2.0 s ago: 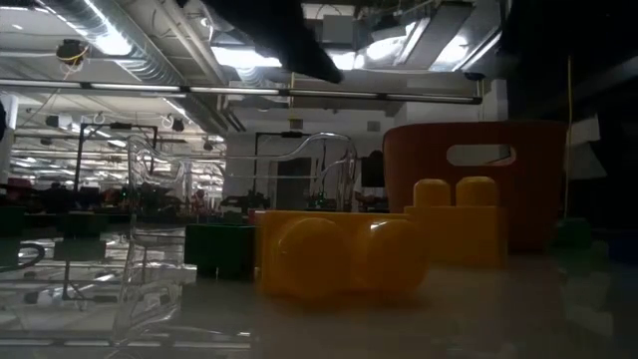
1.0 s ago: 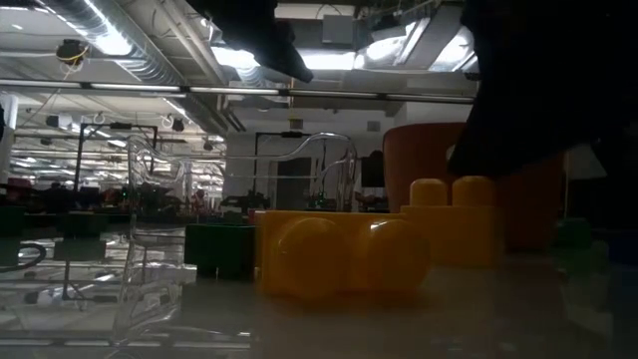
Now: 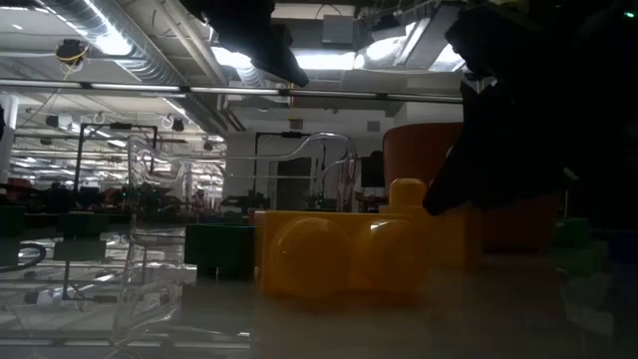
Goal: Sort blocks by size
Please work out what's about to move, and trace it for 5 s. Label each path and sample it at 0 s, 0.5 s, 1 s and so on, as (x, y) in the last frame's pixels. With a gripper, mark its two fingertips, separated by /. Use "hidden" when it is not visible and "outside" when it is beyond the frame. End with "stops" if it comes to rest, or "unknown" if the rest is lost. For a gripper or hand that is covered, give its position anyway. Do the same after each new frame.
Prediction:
yellow two-stud block: (431, 226) (431, 226) (425, 137) (428, 56) (436, 68) hidden hidden hidden hidden hidden hidden
robot's left gripper: (304, 83)/(297, 76) (301, 86)/(293, 79) (267, 51)/(256, 40) (174, 33)/(154, 13) (105, 46)/(77, 18) outside outside outside outside outside outside
robot's right gripper: (433, 209)/(454, 214) (436, 213)/(453, 217) (427, 135)/(442, 145) outside (439, 81)/(448, 74) (437, 95)/(446, 87) (412, 93)/(427, 89) (405, 92)/(421, 89) stops

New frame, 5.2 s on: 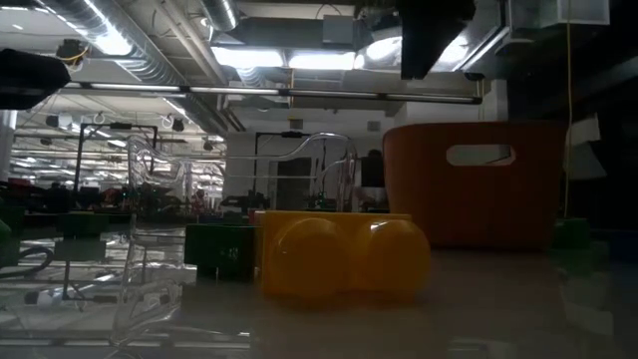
long green block: (2, 237) (164, 62) (290, 74) (416, 86) (427, 98) hidden hidden hidden hidden hidden hidden
robot's left gripper: outside (217, 48)/(217, 48) outside (420, 68)/(425, 64) (424, 98)/(432, 91) (371, 52)/(371, 40) (236, 8)/outside outside (265, 101)/(232, 78) (279, 194)/(247, 189) (286, 212)/(256, 213)
robot's right gripper: (406, 68)/(418, 68) outside outside outside outside outside outside/(390, 12) (359, 47)/(346, 90) (353, 114)/(337, 145) (367, 193)/(344, 209) (371, 211)/(345, 230)

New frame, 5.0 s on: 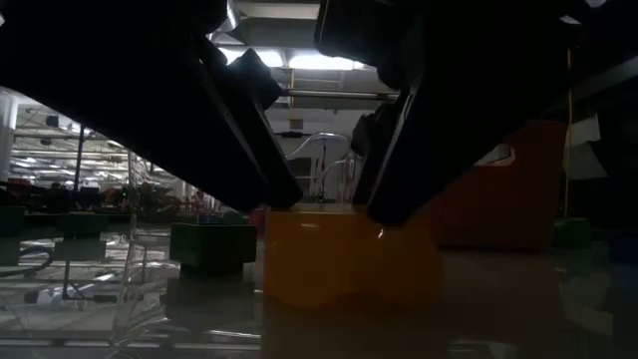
yellow two-stud block: (351, 256) (331, 240) (300, 164) (342, 73) (406, 76) hidden hidden hidden hidden hidden hidden
robot's left gripper: (286, 212)/(256, 213) (286, 180)/(252, 176) (232, 0)/outside (145, 25)/(108, 2) (88, 69)/(52, 54) (9, 65)/outside outside outside outside outside outside
robot's right gripper: (371, 211)/(345, 230) (352, 207)/(344, 220) (322, 129)/(322, 131) (364, 36)/(364, 37) (421, 50)/(420, 50) (458, 108)/(455, 106) (471, 127)/(464, 122) (459, 115)/(455, 112) (396, 61)/(396, 65) outside outside

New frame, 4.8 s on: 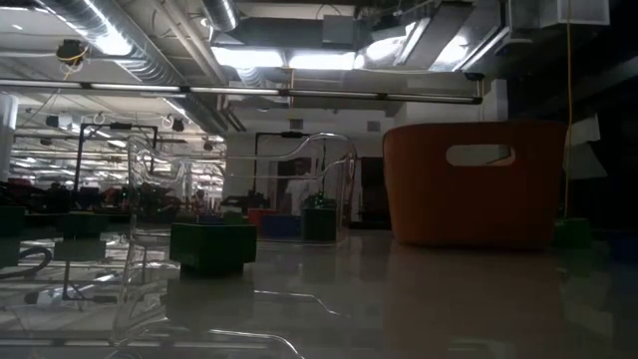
robot's left gripper: outside outside outside outside outside outside (32, 209)/(30, 208) (42, 215)/outside outside outside outside
robot's right gripper: outside outside/(93, 24) outside/(101, 34) outside/(99, 32) outside/(98, 31) outside/(98, 31) outside/(99, 31) outside/(99, 31) outside/(100, 32) outside/(103, 35) (88, 1)/(124, 40)

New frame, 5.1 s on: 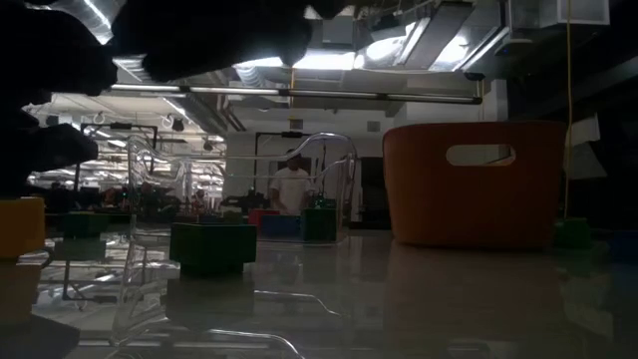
large yellow block: (14, 228) (38, 228) (48, 242) (48, 242) (48, 242) (48, 242) (48, 242) (46, 242) (58, 232) (70, 222) (171, 42)
robot's left gripper: outside (11, 197)/outside (42, 134)/(25, 120) (46, 188)/outside (44, 219)/outside (45, 210)/outside (39, 210)/outside (19, 222)/outside outside outside (111, 0)/outside
robot's right gripper: (110, 5)/(141, 42) outside/(269, 2) outside outside outside/(53, 29) outside outside/(35, 106) outside/(36, 176) (17, 180)/(67, 172) (67, 71)/(104, 84) outside

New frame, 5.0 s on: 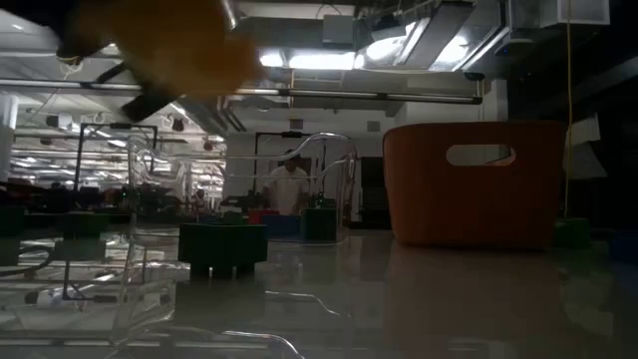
large yellow block: (171, 42) (366, 35) (406, 81) hidden hidden hidden hidden hidden hidden hidden hidden
small red block: hidden hidden hidden hidden hidden hidden hidden (411, 148) (280, 111) (276, 135) (275, 136)
robot's left gripper: (111, 0)/outside (360, 21)/(359, 19) (419, 95)/(420, 93) (410, 79)/(415, 68) (373, 55)/(371, 41) (360, 63)/(355, 48) (237, 72)/(199, 45) (102, 81)/(28, 39) (40, 92)/outside (191, 114)/(180, 118) (263, 102)/(263, 102)
robot's right gripper: outside outside outside outside outside outside outside (348, 115)/(356, 118) (264, 103)/(273, 102) (259, 123)/(272, 130) (255, 119)/(268, 126)

